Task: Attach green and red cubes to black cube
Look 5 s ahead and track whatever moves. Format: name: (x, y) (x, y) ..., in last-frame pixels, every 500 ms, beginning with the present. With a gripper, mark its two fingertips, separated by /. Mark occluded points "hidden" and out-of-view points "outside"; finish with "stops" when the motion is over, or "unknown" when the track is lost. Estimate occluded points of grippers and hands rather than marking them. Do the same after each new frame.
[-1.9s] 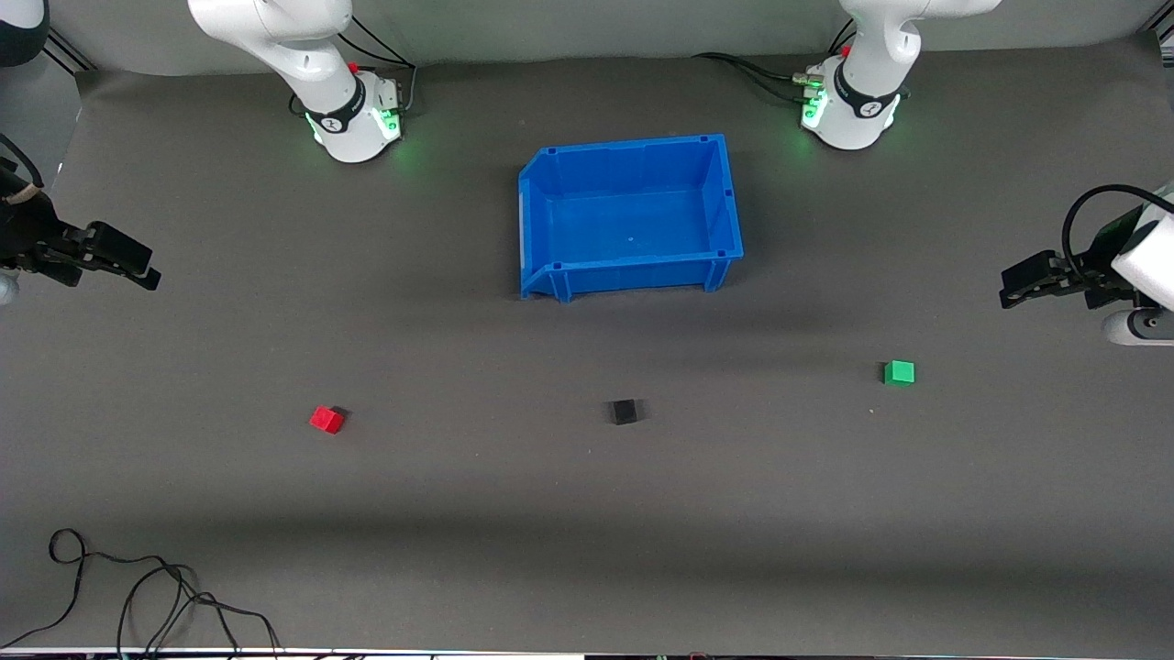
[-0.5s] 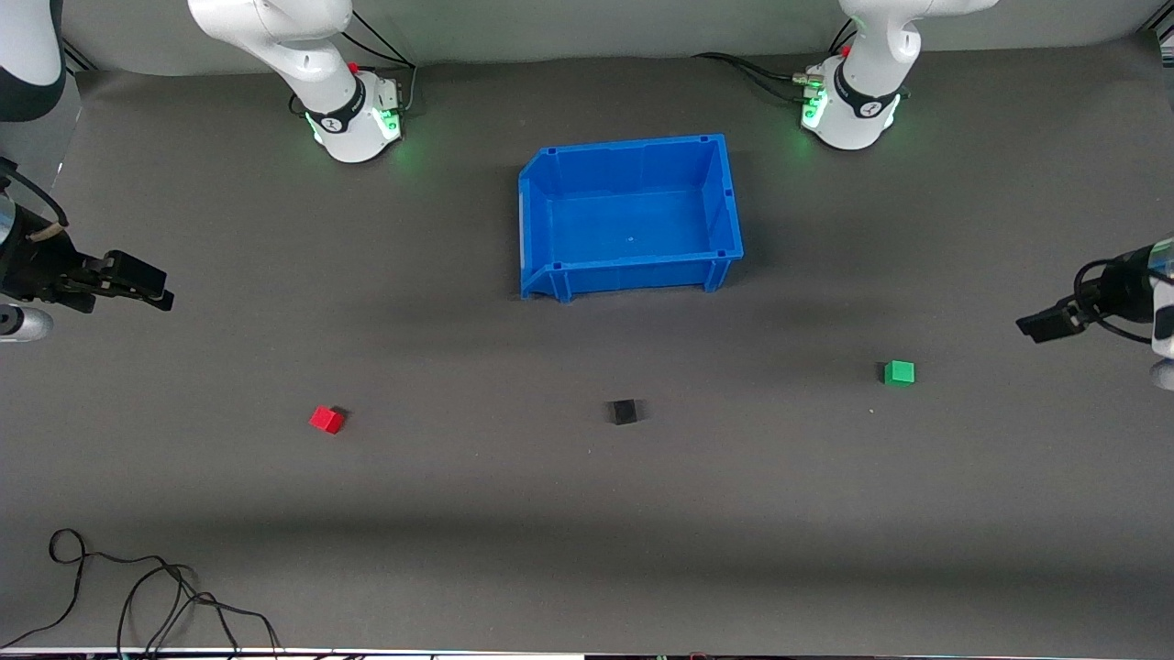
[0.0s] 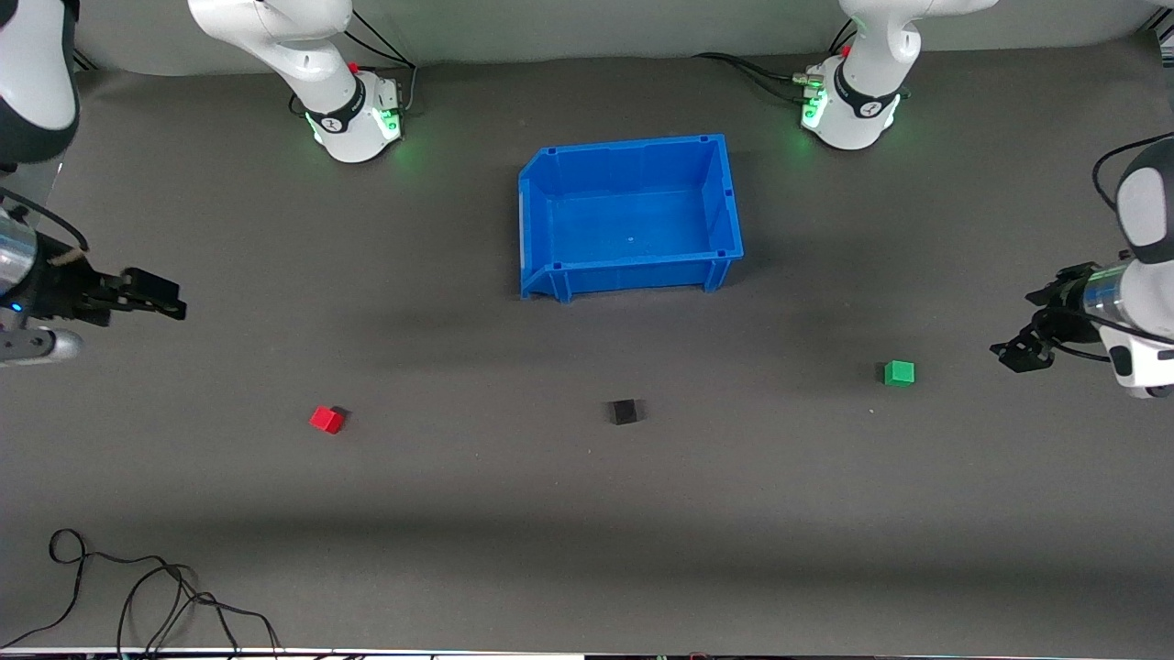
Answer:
red cube: (326, 420) (326, 420) (326, 420) (326, 420) (326, 420) (327, 420) (328, 420) (330, 420) (384, 436) (443, 446) (513, 434)
green cube: (899, 372) (899, 372) (899, 372) (899, 372) (899, 372) (899, 373) (901, 375) (902, 379) (898, 402) (852, 420) (758, 420)
robot's left gripper: (997, 350)/(1029, 302) (971, 371)/(979, 321) (942, 390)/(941, 344) (910, 401)/(908, 359) (897, 402)/(898, 361) (902, 400)/(904, 360) (901, 390)/(903, 364) (904, 390)/(906, 370) (916, 418)/(915, 396) (857, 438)/(852, 416) (751, 434)/(746, 413)
robot's right gripper: (112, 319)/(181, 312) (182, 359)/(237, 356) (235, 390)/(281, 396) (270, 409)/(312, 420) (290, 417)/(328, 433) (300, 415)/(337, 432) (318, 418)/(344, 431) (323, 422)/(338, 430) (371, 432)/(383, 446) (443, 448)/(448, 468) (524, 436)/(527, 457)

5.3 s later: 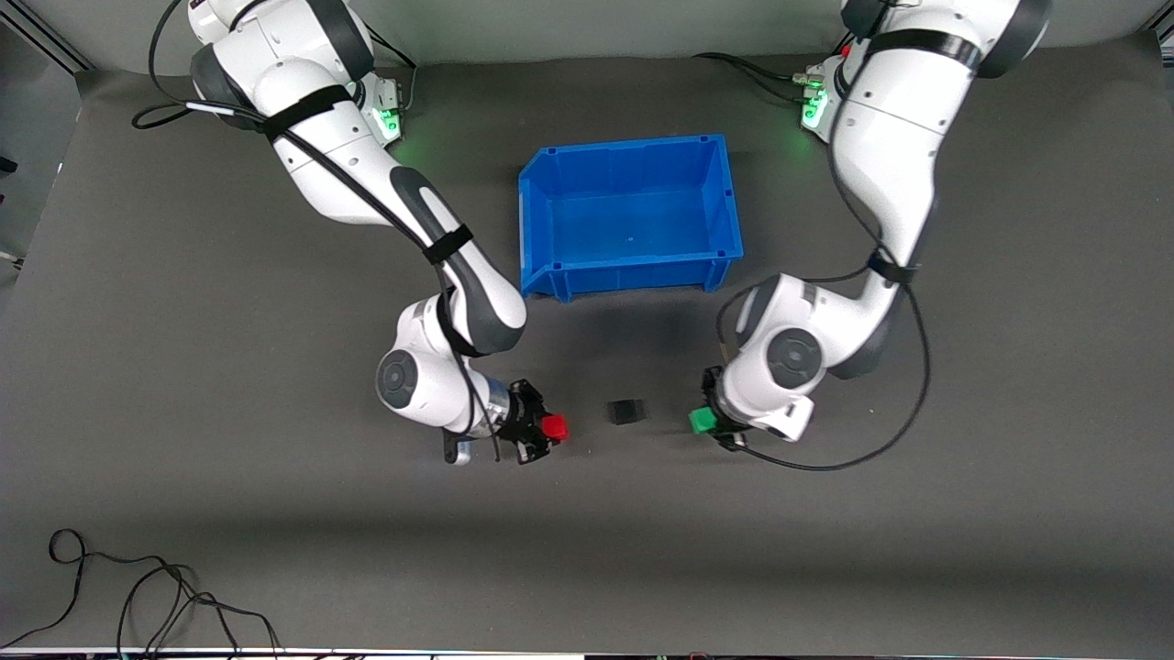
red cube: (554, 427) (584, 407) (591, 407) (601, 407) stops
green cube: (703, 420) (667, 408) (655, 411) stops
robot's left gripper: (711, 430)/(704, 410) (676, 417)/(670, 398) (664, 421)/(658, 402) (659, 418)/(652, 398) (659, 418)/(652, 399) (661, 432)/(648, 392) (703, 460)/(686, 409) (810, 446)/(800, 386) (889, 420)/(908, 363) (992, 344)/(1042, 308) (1022, 292)/(1086, 265)
robot's right gripper: (552, 422)/(555, 442) (583, 401)/(585, 421) (591, 401)/(591, 421) (602, 403)/(602, 422) (605, 402)/(605, 422) (607, 399)/(607, 425) (600, 395)/(602, 444) (512, 378)/(516, 438) (338, 313)/(361, 374) (179, 266)/(229, 301) (129, 279)/(196, 293)

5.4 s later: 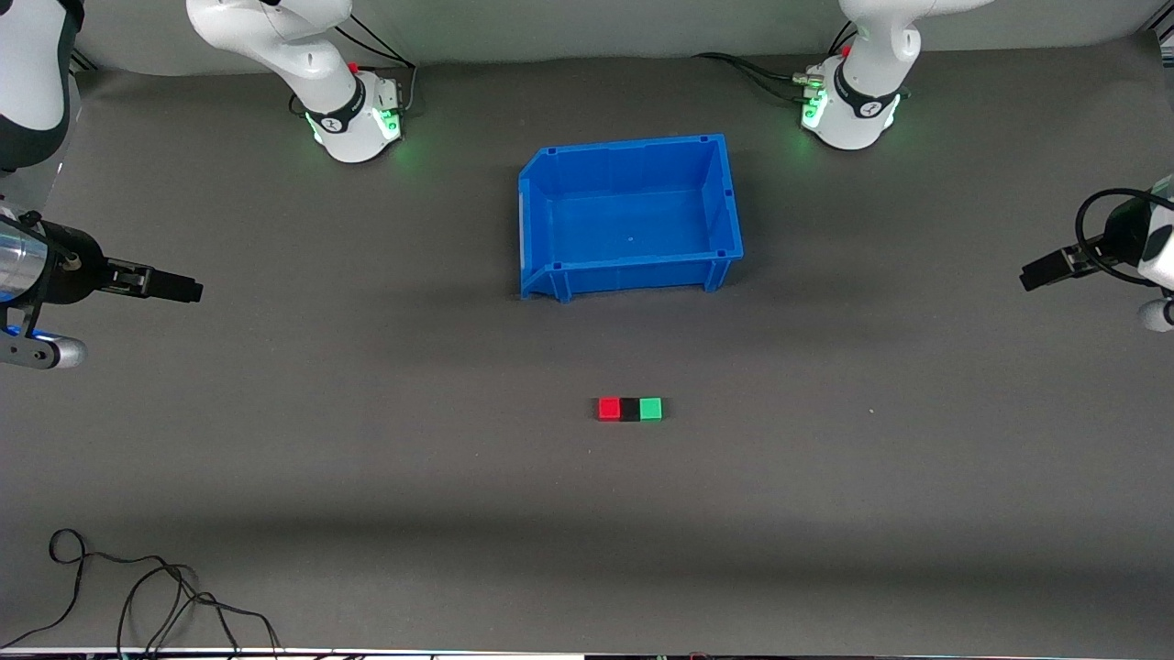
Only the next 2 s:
robot's right gripper: (130, 280)/(197, 293) (105, 280)/(169, 290) (93, 274)/(158, 279) (84, 265)/(150, 269) (87, 266)/(153, 269)

